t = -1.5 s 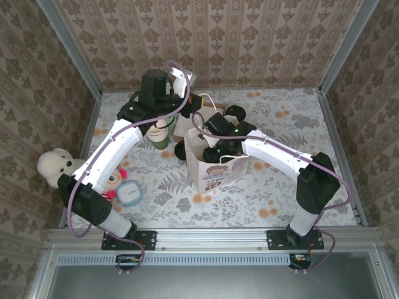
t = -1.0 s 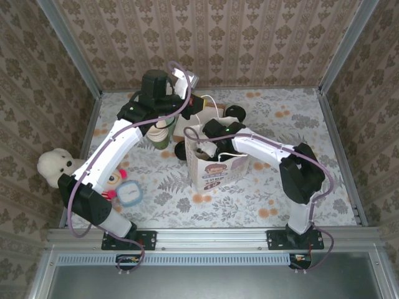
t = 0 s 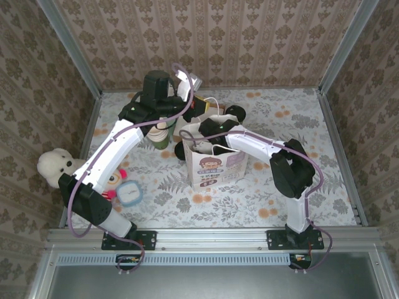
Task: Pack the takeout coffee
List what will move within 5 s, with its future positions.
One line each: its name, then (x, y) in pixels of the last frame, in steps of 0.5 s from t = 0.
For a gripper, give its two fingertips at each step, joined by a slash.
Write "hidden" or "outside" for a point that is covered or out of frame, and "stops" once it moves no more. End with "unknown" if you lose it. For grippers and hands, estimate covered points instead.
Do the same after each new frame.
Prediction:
printed paper bag: (214, 153) (213, 152) (213, 151) (217, 153) (218, 154) (219, 154) (220, 154) (222, 155) (225, 155) stops
robot's left gripper: (209, 105)/(209, 105) (209, 106)/(209, 106) (210, 109)/(210, 109) (209, 111)/(209, 111) (209, 113)/(209, 113) (209, 110)/(209, 111) (207, 110)/(207, 110) (207, 112)/(207, 112) (208, 110)/(208, 110) (210, 110)/(210, 110) (213, 110)/(213, 110)
robot's right gripper: (215, 170)/(217, 167) (214, 174)/(217, 168) (212, 168)/(217, 160) (209, 171)/(215, 161) (203, 166)/(209, 153) (203, 155)/(212, 138) (210, 142)/(222, 120) (230, 125)/(247, 109) (228, 133)/(238, 115) (237, 138)/(253, 121) (228, 121)/(246, 104)

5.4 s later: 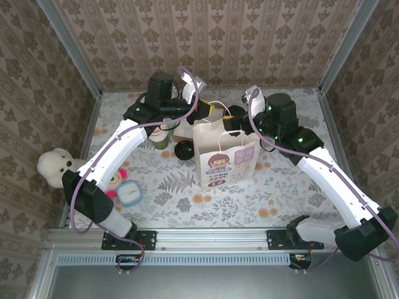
printed paper bag: (226, 154) (226, 154) (226, 154) (228, 156) (229, 158) (221, 157) (213, 153) (213, 152) (215, 152) (211, 150) (211, 151)
robot's left gripper: (213, 108)/(213, 108) (214, 109)/(214, 109) (216, 109)/(216, 109) (216, 106)/(219, 110) (177, 92)/(196, 101) (153, 111)/(177, 109) (142, 140)/(165, 132) (142, 151)/(163, 141) (164, 161)/(184, 152) (161, 156)/(180, 146) (162, 157)/(180, 147)
robot's right gripper: (225, 117)/(246, 104) (227, 122)/(247, 105) (226, 129)/(233, 116) (233, 127)/(233, 126) (244, 138)/(245, 138) (241, 140)/(242, 140) (235, 139)/(236, 139) (229, 136)/(231, 136) (237, 136)/(239, 136) (227, 136)/(233, 136) (232, 130)/(256, 124)

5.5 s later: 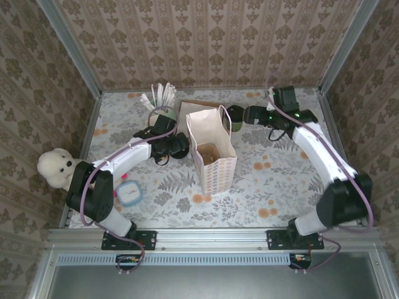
green coffee cup with black lid: (235, 118) (235, 118) (235, 118) (241, 130) (251, 149) (253, 156) stops
robot's left gripper: (164, 154)/(183, 144) (157, 156)/(175, 144) (155, 158)/(174, 147) (154, 157)/(173, 146) (151, 146)/(171, 136) (150, 142)/(171, 133) (150, 142)/(171, 134) (149, 142)/(170, 134) (148, 143)/(169, 135) stops
robot's right gripper: (247, 115)/(269, 119) (231, 106)/(249, 110) (228, 112)/(245, 115) (229, 114)/(245, 117) (242, 138)/(259, 140) (246, 153)/(264, 154) (248, 153)/(269, 155) (244, 145)/(267, 147) (242, 147)/(265, 149) (244, 149)/(268, 150) (245, 154)/(269, 155)

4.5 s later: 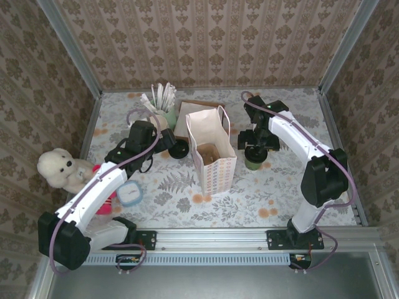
green coffee cup with black lid: (255, 157) (255, 157) (256, 157) (256, 157) (256, 157) (260, 158) (269, 156) (271, 145) (258, 133) (235, 137) (213, 140)
robot's left gripper: (148, 143)/(168, 135) (147, 145)/(168, 137) (148, 146)/(168, 138) (148, 146)/(168, 138) (147, 146)/(168, 138) (146, 146)/(167, 138) (149, 129)/(171, 125) (150, 114)/(173, 113) (165, 110)/(186, 115) (176, 119)/(192, 123) (181, 125)/(185, 126)
robot's right gripper: (244, 149)/(268, 150) (245, 154)/(269, 155) (246, 154)/(269, 156) (245, 155)/(269, 156) (246, 156)/(267, 157) (250, 156)/(270, 156) (259, 155)/(280, 154) (261, 142)/(284, 141) (253, 135)/(277, 134) (232, 145)/(254, 139) (206, 149)/(228, 141)

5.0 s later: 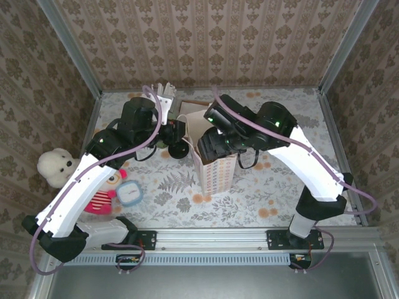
green coffee cup with black lid: (213, 140) hidden hidden (208, 145) (209, 146) (212, 152) stops
robot's left gripper: (181, 125)/(185, 126) (183, 126)/(183, 126) (183, 127)/(183, 127) (177, 129)/(177, 129) (177, 132)/(178, 132) (189, 129)/(189, 129) (175, 120)/(191, 126) (171, 98)/(190, 107) (189, 106)/(199, 118) (198, 111)/(205, 121) (202, 116)/(202, 116)
robot's right gripper: (206, 149)/(229, 141) (197, 144)/(220, 137) (203, 143)/(225, 138) (201, 146)/(222, 141) (201, 147)/(222, 142) (202, 153)/(222, 146) (207, 153)/(226, 144) stops

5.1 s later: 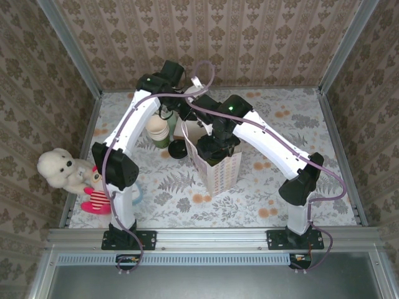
robot's right gripper: (207, 155)/(225, 147) (210, 158)/(228, 148) (211, 162)/(227, 152) (212, 166)/(228, 156) (214, 169)/(229, 160) (216, 169)/(232, 160) (216, 170)/(232, 160) (215, 169)/(231, 160) (214, 168)/(230, 158) stops

